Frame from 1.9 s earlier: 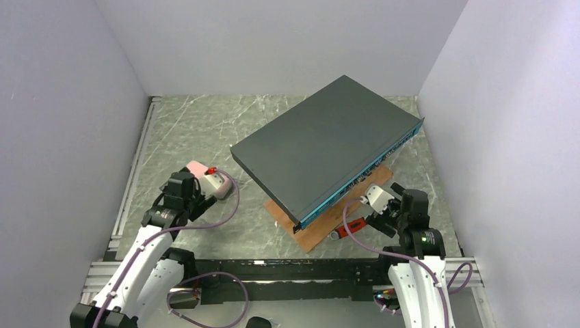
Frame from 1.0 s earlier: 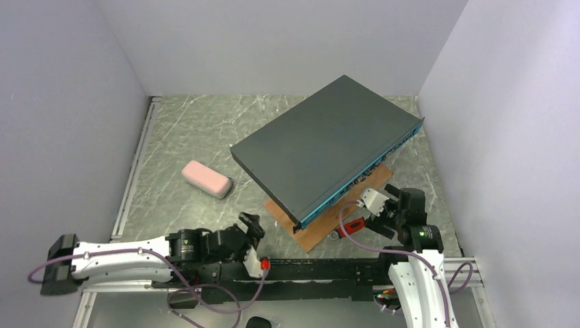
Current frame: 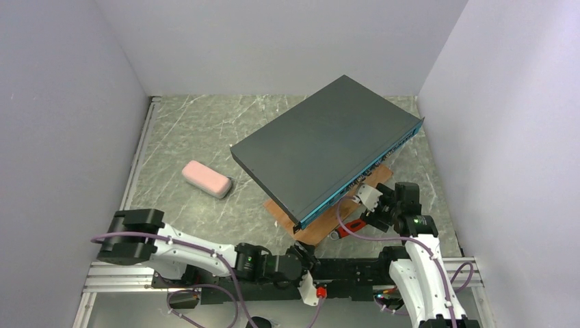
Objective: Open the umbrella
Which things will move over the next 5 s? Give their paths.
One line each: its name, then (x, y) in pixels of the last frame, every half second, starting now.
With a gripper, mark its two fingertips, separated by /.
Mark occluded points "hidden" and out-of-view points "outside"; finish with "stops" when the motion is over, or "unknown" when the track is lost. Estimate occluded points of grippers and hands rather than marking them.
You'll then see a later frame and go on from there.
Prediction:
robot's left gripper: (315, 248)/(309, 261) (317, 247)/(312, 260) (313, 240)/(309, 253) (312, 240)/(309, 251) (311, 240)/(308, 251) (313, 237)/(309, 252) (319, 241)/(319, 241) (302, 227)/(302, 227) (273, 202)/(273, 202) (319, 241)/(319, 241) (319, 245)/(319, 245)
robot's right gripper: (375, 218)/(386, 199) (374, 214)/(383, 198) (370, 213)/(379, 197) (364, 207)/(371, 193) (360, 201)/(366, 188) (361, 205)/(366, 192) (362, 205)/(368, 193) (364, 205)/(369, 194) (360, 205)/(365, 195) stops

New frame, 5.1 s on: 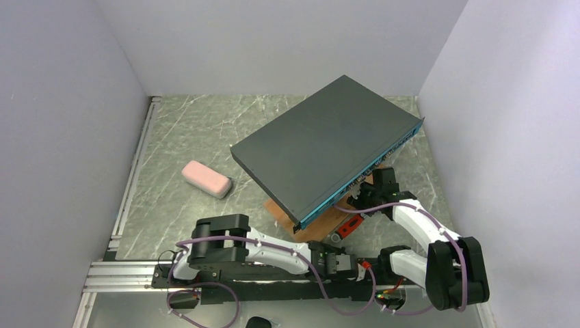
network switch on wooden stand: (327, 156) (327, 156) (327, 156) (327, 155) (324, 148) (319, 141) (313, 133) (308, 127) stops
robot's left gripper: (318, 245)/(318, 245) (319, 241)/(319, 241) (324, 241)/(324, 241) (318, 243)/(318, 243) (315, 229)/(315, 229) (311, 218)/(311, 218) (297, 209)/(297, 209) (263, 209)/(263, 209) (251, 206)/(251, 206) (254, 204)/(254, 204) (270, 214)/(270, 214)
robot's right gripper: (359, 206)/(364, 197) (359, 206)/(363, 198) (360, 206)/(363, 198) (360, 207)/(363, 199) (355, 202)/(358, 196) (348, 197)/(351, 191) (338, 192)/(342, 187) (330, 187)/(334, 183) (320, 192)/(324, 182) (336, 187)/(336, 184) (343, 185)/(343, 185)

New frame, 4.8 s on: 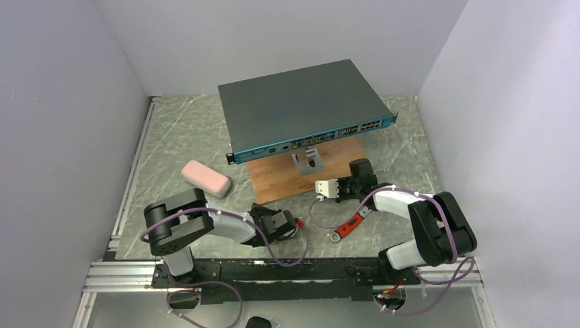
network switch on wooden stand: (306, 126) (306, 126) (306, 121) (302, 107) (301, 96) (302, 88) (302, 87) (305, 85) stops
robot's left gripper: (255, 204)/(255, 204) (282, 218)/(282, 218) (270, 199)/(270, 199) (258, 169)/(258, 169) (256, 147)/(256, 147) (256, 146)/(256, 146) (259, 146)/(259, 146) (264, 147)/(264, 147) (266, 155)/(266, 156) (239, 162)/(245, 189) (155, 175)/(177, 178)
robot's right gripper: (340, 185)/(340, 184) (349, 187)/(349, 187) (345, 182)/(345, 181) (336, 172)/(336, 171) (331, 157)/(332, 157) (332, 156)/(332, 156) (332, 155)/(332, 155) (341, 145)/(342, 145) (362, 147)/(362, 147) (340, 162)/(350, 139) (335, 179)/(351, 156)

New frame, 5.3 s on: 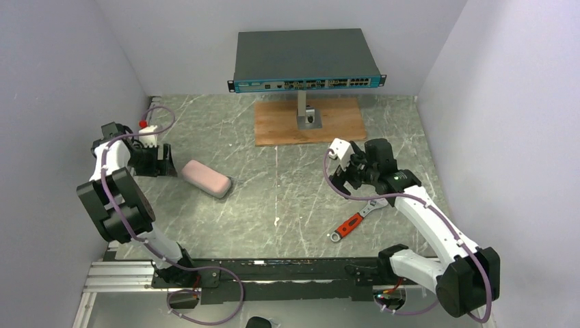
pink umbrella case: (207, 179) (207, 179) (245, 166) (265, 164) (265, 162) (265, 163) (273, 175) (279, 184) (279, 184) (283, 184) (290, 183)
robot's left gripper: (157, 175)/(177, 174) (177, 187)/(185, 187) (226, 172)/(235, 176) (246, 179)/(253, 188) (222, 153)/(232, 164) (242, 132)/(247, 144) (288, 146)/(288, 159) (237, 151)/(244, 163) (221, 183)/(232, 189) (217, 181)/(230, 187) (237, 182)/(245, 188)
robot's right gripper: (332, 185)/(346, 162) (335, 187)/(346, 161) (336, 191)/(346, 166) (337, 193)/(346, 168) (336, 192)/(344, 169) (339, 191)/(347, 169) (339, 192)/(347, 169) (324, 194)/(324, 168) (294, 179)/(280, 157) (292, 188)/(275, 172) (304, 193)/(297, 178)

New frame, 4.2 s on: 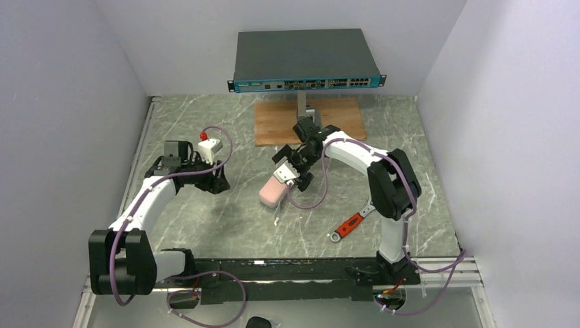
pink umbrella case: (279, 184) (286, 184) (292, 183) (299, 183) (299, 183) (300, 184) (299, 184) (297, 185) (306, 188) (313, 189) (316, 189)
robot's left gripper: (218, 181)/(230, 187) (220, 182)/(232, 188) (252, 189)/(256, 192) (267, 190)/(270, 191) (274, 191)/(277, 194) (277, 188)/(280, 190) (277, 191)/(277, 191) (271, 190)/(271, 190) (262, 181)/(262, 181) (279, 187)/(282, 192) (286, 193)/(292, 201)
robot's right gripper: (293, 184)/(276, 165) (292, 187)/(280, 175) (306, 193)/(303, 178) (302, 192)/(307, 178) (301, 193)/(307, 179) (301, 193)/(308, 180) (302, 195)/(308, 182) (300, 196)/(304, 182) (315, 199)/(317, 185) (319, 199)/(321, 185) (321, 199)/(324, 185)

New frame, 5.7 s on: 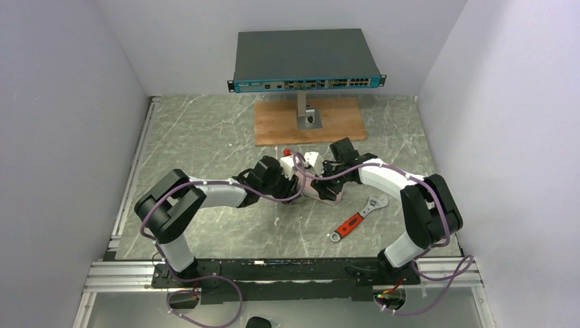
robot's left gripper: (291, 190)/(298, 195) (293, 190)/(296, 191) (285, 175)/(285, 175) (291, 185)/(293, 187) (292, 185)/(295, 188) (295, 189)/(300, 193) (296, 188)/(299, 190) (296, 187)/(296, 187) (281, 174)/(281, 174) (266, 172)/(276, 183) (277, 180)/(281, 204)

